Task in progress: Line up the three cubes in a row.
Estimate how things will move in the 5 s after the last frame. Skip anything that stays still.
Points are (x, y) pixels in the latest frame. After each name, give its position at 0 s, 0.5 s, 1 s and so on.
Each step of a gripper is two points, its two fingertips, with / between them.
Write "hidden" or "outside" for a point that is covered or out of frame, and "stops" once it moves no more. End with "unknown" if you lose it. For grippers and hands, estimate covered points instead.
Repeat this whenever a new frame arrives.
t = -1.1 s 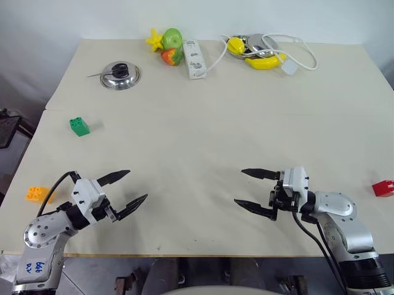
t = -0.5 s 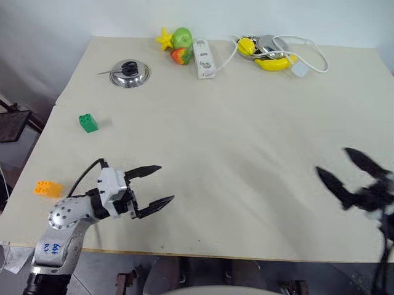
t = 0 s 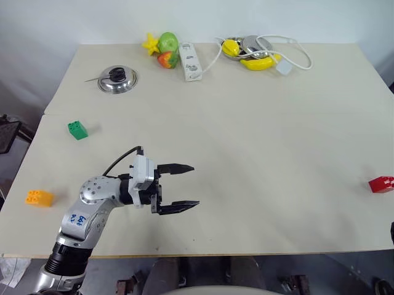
red cube block: (382, 184) (388, 191) (387, 192) (346, 180) (296, 166) (257, 155) (258, 156) (260, 157) stops
green cube block: (78, 130) (84, 127) (87, 125) (85, 126) (82, 126) (80, 127) (82, 125) (83, 124) (83, 124) (115, 120) (169, 122)
orange cube block: (39, 198) (45, 194) (47, 192) (45, 193) (43, 194) (41, 195) (42, 193) (43, 191) stops
left gripper: (195, 168)/(200, 202) (191, 170)/(199, 203) (187, 168)/(197, 201) (175, 168)/(187, 198) (159, 168)/(174, 196) (136, 164)/(156, 187) (100, 152)/(124, 161) (64, 139)/(93, 134) (66, 128)/(97, 121) (106, 117)/(130, 117) (164, 117)/(176, 126)
right gripper: outside outside (389, 180)/(372, 191) (345, 170)/(337, 181) (293, 152)/(291, 171) (252, 132)/(255, 160) (255, 139)/(252, 167) (257, 147)/(249, 175) (258, 147)/(246, 174) (267, 151)/(255, 179) (289, 161)/(274, 187)

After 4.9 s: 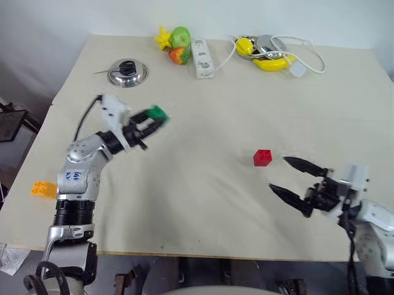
green cube block: (158, 115) (212, 151) (215, 154) (209, 153) (211, 153) (214, 154) (210, 155) stops
orange cube block: (45, 190) (44, 190) (46, 188) (42, 192) (44, 190) (46, 190) (39, 195) (96, 171) (166, 147) (171, 154) (171, 154)
left gripper: (151, 110)/(166, 119) (214, 143)/(217, 157) (217, 145)/(219, 167) (163, 124)/(176, 152) (1, 202)/(41, 193) (2, 221)/(39, 210) (22, 199)/(49, 196) (91, 167)/(106, 174) (166, 140)/(171, 155) (171, 144)/(174, 163) (158, 144)/(161, 169)
right gripper: (283, 157)/(268, 184) (316, 174)/(298, 196) (313, 175)/(294, 197) (267, 155)/(255, 183) (237, 159)/(236, 194) (240, 160)/(239, 195) (243, 166)/(241, 199) (258, 167)/(252, 198) (274, 171)/(263, 201) (284, 176)/(270, 204) (296, 171)/(282, 199)

